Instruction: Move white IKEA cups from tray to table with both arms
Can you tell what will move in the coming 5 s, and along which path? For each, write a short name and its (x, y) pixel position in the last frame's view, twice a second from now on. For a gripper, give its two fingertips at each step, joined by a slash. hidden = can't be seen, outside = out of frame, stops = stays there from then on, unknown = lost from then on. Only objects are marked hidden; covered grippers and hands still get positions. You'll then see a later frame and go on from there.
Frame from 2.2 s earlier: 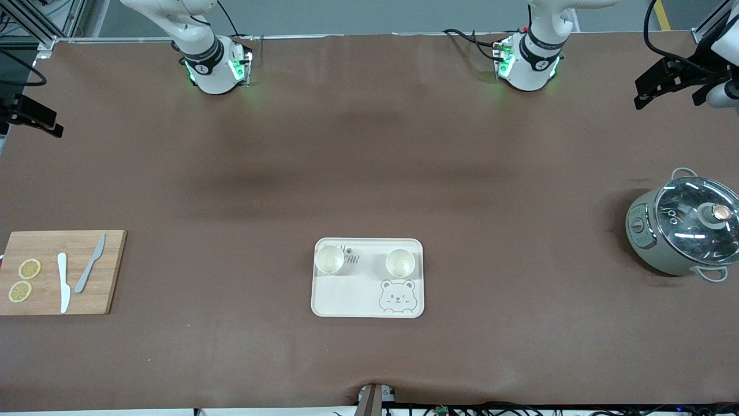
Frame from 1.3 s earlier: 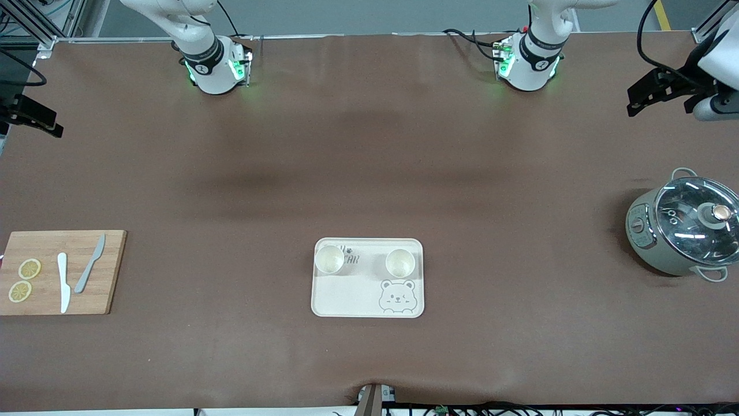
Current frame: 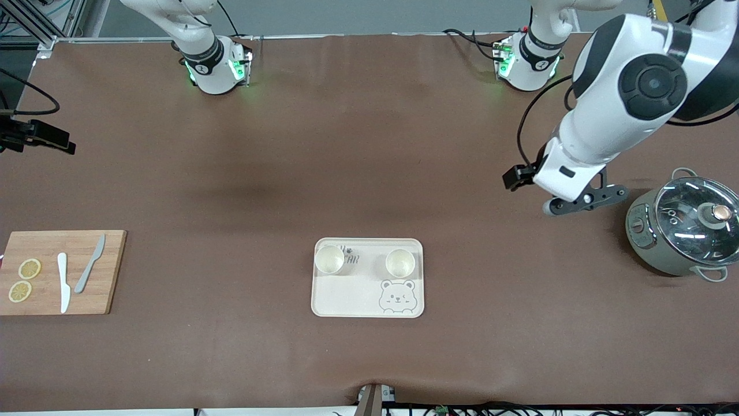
white cup: (400, 262) (400, 262) (400, 262) (400, 262) (400, 262) (400, 262) (400, 263) (417, 261) (460, 251) (511, 238) (549, 227)
robot's left gripper: (514, 186)/(555, 177) (478, 222)/(515, 209) (445, 238)/(480, 227) (415, 251)/(446, 239) (401, 259)/(429, 248) (403, 263)/(418, 257) (409, 262)/(410, 261) (418, 260)/(419, 260) (477, 249)/(479, 248) (528, 236)/(530, 236) (565, 227)/(566, 227)
robot's right gripper: (25, 147)/(72, 149) (19, 147)/(66, 150) (19, 165)/(62, 170) (44, 195)/(82, 200) (67, 223)/(103, 228) (96, 229)/(126, 238) (136, 234)/(164, 248) (176, 238)/(203, 256) (238, 245)/(263, 265) (282, 241)/(305, 262) (304, 240)/(321, 256)

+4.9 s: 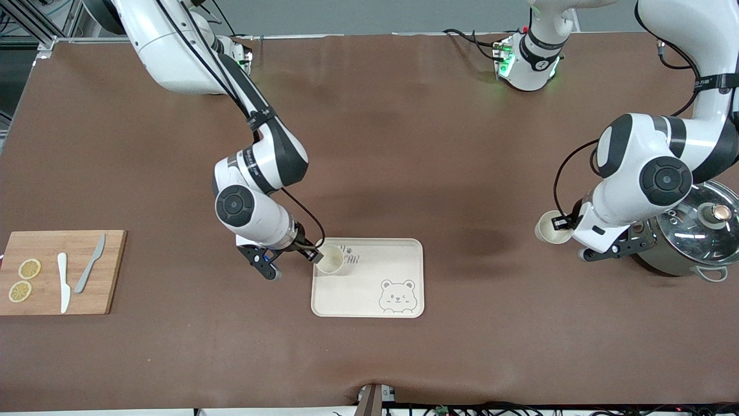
white cup: (553, 228) (538, 226) stops
white cup: (329, 259) (329, 259) (300, 257) (271, 256) (226, 238) (172, 212) (153, 201) (169, 199) stops
robot's left gripper: (565, 227)/(566, 226) (549, 226)/(550, 226) (549, 225)/(550, 224) (544, 230)/(563, 225) (553, 230)/(587, 224) (578, 219)/(620, 217) (593, 193)/(639, 192) (621, 170)/(671, 169) (635, 151)/(688, 150) (633, 133)/(686, 132) (630, 109)/(684, 109)
robot's right gripper: (299, 238)/(317, 255) (316, 249)/(322, 255) (319, 254)/(320, 254) (275, 251)/(275, 251) (214, 232)/(214, 232) (150, 206)/(151, 206) (137, 198)/(137, 198) (151, 196)/(151, 196) (156, 196)/(161, 197) (134, 196)/(156, 198) (62, 208)/(96, 210)

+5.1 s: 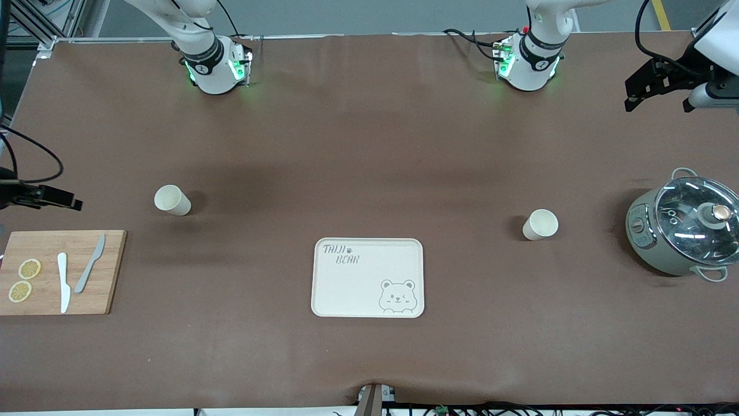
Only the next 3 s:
robot's right gripper: (44, 205)/(81, 207) (41, 181)/(82, 187) (45, 149)/(92, 148) (43, 147)/(94, 144) (30, 142)/(82, 140) stops

